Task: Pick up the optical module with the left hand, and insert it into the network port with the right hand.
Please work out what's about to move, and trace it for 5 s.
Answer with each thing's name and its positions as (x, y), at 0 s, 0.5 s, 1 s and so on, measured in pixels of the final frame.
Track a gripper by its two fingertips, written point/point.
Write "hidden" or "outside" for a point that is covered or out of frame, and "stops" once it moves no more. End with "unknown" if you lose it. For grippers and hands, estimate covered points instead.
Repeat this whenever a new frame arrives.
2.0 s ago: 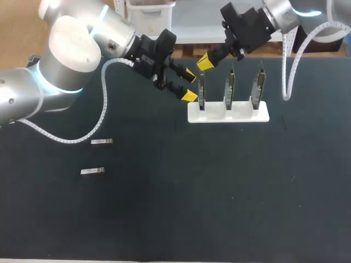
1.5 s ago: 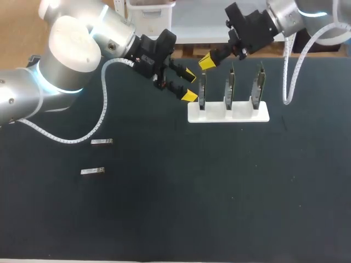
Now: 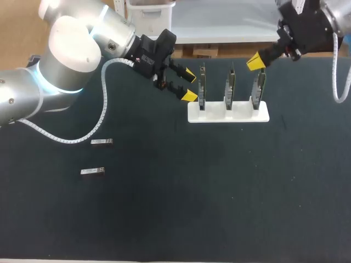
robot's left gripper: (194, 81)/(195, 98) (194, 81)/(195, 98) (194, 81)/(195, 98) (194, 81)/(195, 98) (194, 81)/(195, 98) (186, 81)/(186, 100) (154, 85)/(153, 109) (115, 108)/(119, 136) (96, 120)/(99, 149) (89, 127)/(89, 153) (92, 127)/(90, 153)
robot's right gripper: (249, 67)/(249, 67) (247, 69)/(247, 69) (246, 70)/(246, 70) (245, 73)/(244, 68) (248, 79)/(241, 63) stops

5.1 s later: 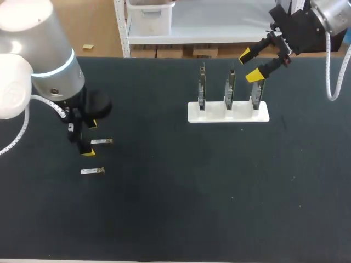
silver optical module: (101, 141) (101, 141) (101, 141) (101, 141) (102, 142) (104, 137) (102, 111) (112, 72) (151, 42) (190, 19) (225, 24)
robot's left gripper: (92, 128)/(90, 154) (93, 132)/(91, 156) (92, 134)/(90, 158) (92, 135)/(90, 159) (92, 143)/(91, 151) (93, 143)/(93, 146) (94, 117)/(95, 120) (93, 73)/(95, 76) (136, 43)/(137, 46) (185, 28)/(186, 31) (219, 35)/(220, 38)

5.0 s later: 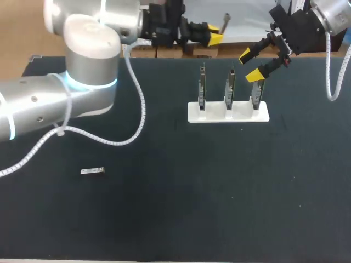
silver optical module: (225, 24) (235, 34) (236, 39) (235, 42) (236, 44) (236, 45) (237, 47) stops
robot's left gripper: (219, 35)/(220, 38) (232, 44)/(233, 47) (234, 49)/(234, 52) (234, 53)/(234, 56) (235, 54)/(235, 57) (235, 56)/(235, 59) (235, 58)/(236, 61) stops
robot's right gripper: (248, 79)/(241, 62) (248, 79)/(241, 62) (248, 79)/(241, 62) (248, 79)/(241, 62) (248, 79)/(241, 62) (248, 79)/(241, 62) (248, 79)/(241, 62) (248, 79)/(241, 62) (248, 79)/(241, 62) (248, 79)/(241, 62) (252, 65)/(245, 47)

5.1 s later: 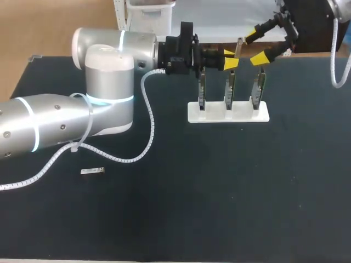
robot's left gripper: (237, 59)/(237, 62) (237, 59)/(237, 62) (237, 59)/(237, 62) (237, 59)/(237, 62) (237, 59)/(237, 62) (237, 59)/(237, 62) (237, 59)/(237, 62) (236, 59)/(237, 61) (237, 56)/(238, 64) (235, 51)/(237, 71) (229, 56)/(232, 76)
robot's right gripper: (252, 62)/(246, 43) (249, 54)/(242, 35) (243, 53)/(236, 35) (240, 53)/(233, 36) (240, 52)/(234, 35) (241, 53)/(234, 36) (240, 51)/(234, 36) (237, 45)/(236, 42) stops

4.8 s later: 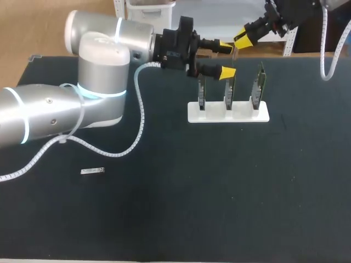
robot's left gripper: (231, 52)/(234, 72) (226, 60)/(229, 81) (224, 63)/(227, 84) (223, 65)/(224, 85) (223, 65)/(225, 85) (223, 67)/(224, 87) stops

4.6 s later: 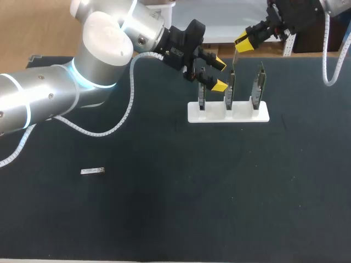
silver optical module: (236, 53) (235, 56) (234, 59) (233, 61) (232, 62) (232, 63) (232, 63) (232, 62) (232, 64) (232, 66) (231, 67)
robot's right gripper: (237, 49)/(236, 46) (236, 51)/(235, 48) (235, 55)/(234, 52) (233, 58)/(233, 55) (233, 58)/(233, 55) (233, 60)/(232, 57) (233, 59)/(232, 56) (233, 58)/(233, 54) (233, 60)/(233, 57) (233, 63)/(232, 60) (233, 65)/(232, 61)

